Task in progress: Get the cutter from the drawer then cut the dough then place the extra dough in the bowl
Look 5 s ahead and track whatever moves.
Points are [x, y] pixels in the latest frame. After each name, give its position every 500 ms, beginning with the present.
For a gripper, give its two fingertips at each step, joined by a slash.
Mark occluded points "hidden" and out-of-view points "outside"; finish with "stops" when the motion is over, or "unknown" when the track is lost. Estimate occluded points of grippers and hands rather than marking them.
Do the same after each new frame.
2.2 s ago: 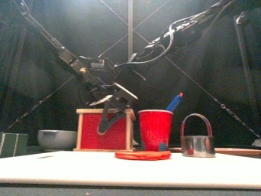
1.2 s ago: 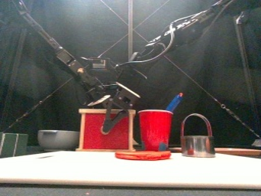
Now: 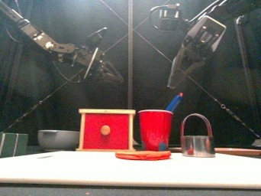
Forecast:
round metal cutter with handle: [198, 138] [198, 138] [198, 138] [196, 136] [167, 125] [147, 123] [144, 127] [144, 131] stops
robot's left gripper: [117, 76]/[121, 73] [123, 64]/[124, 58] [118, 77]/[119, 73] [117, 85]/[119, 81] [113, 91]/[115, 87] [111, 93]/[113, 89] [110, 95]/[112, 90] [109, 95]/[111, 91] [112, 86]/[114, 79] [116, 79]/[117, 66] [128, 95]/[132, 84]
robot's right gripper: [172, 79]/[170, 82] [197, 96]/[187, 104] [200, 111]/[188, 116] [198, 113]/[191, 116] [162, 90]/[157, 96] [145, 96]/[142, 101] [143, 100]/[140, 104] [141, 102]/[138, 107] [141, 76]/[135, 85] [183, 66]/[168, 77] [184, 91]/[169, 101]

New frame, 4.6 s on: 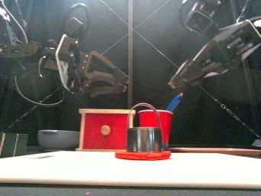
round metal cutter with handle: [144, 131] [144, 131] [144, 131] [144, 131] [144, 131] [144, 131] [143, 132] [143, 134] [146, 136] [138, 135] [136, 135]
flat red dough: [143, 155] [143, 155] [143, 155] [143, 155] [143, 155] [143, 155] [143, 156] [142, 156] [144, 157] [138, 156] [136, 155]
robot's left gripper: [118, 81]/[120, 68] [129, 98]/[133, 86] [128, 104]/[133, 94] [128, 106]/[131, 95] [128, 108]/[131, 97] [127, 109]/[130, 100] [124, 116]/[125, 111] [123, 132]/[123, 128] [124, 146]/[125, 144] [114, 138]/[114, 136] [116, 130]/[115, 129]
robot's right gripper: [188, 70]/[173, 82] [177, 91]/[164, 101] [162, 94]/[152, 104] [160, 105]/[150, 113] [164, 111]/[152, 117] [162, 113]/[154, 117] [159, 117]/[152, 120] [165, 138]/[160, 140] [165, 145]/[160, 146] [174, 144]/[167, 146] [170, 140]/[163, 142]

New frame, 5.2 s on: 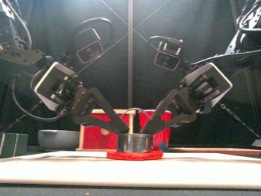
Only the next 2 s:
robot's left gripper: [116, 125]/[115, 124] [119, 97]/[118, 92] [113, 111]/[112, 110] [108, 125]/[106, 126] [107, 140]/[106, 142]
robot's right gripper: [168, 139]/[161, 142] [166, 134]/[158, 137] [160, 117]/[149, 123] [147, 105]/[137, 110] [148, 106]/[138, 111]

